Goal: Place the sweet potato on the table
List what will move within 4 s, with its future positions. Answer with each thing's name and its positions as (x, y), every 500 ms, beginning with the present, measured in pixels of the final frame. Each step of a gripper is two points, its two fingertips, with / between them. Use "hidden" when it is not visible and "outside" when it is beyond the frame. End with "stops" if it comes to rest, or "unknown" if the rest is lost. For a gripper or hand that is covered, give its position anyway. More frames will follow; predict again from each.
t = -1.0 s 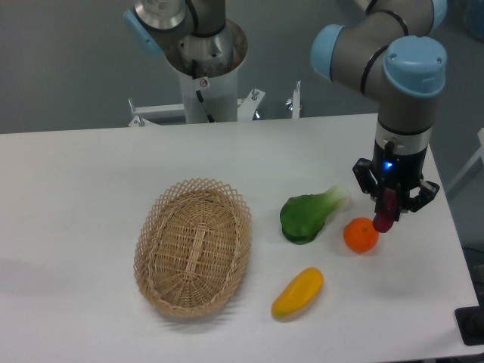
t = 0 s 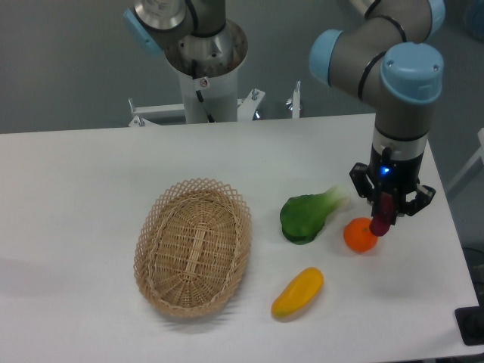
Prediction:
purple sweet potato: (383, 213) (377, 250) (374, 287) (361, 285) (356, 287) stops
gripper: (393, 218)/(379, 213) (385, 259)/(370, 254) (383, 296)/(369, 292) (367, 290)/(354, 285) (372, 292)/(349, 282) (406, 292)/(359, 280) (431, 267)/(378, 256) (452, 199)/(404, 180) (453, 179)/(410, 156)

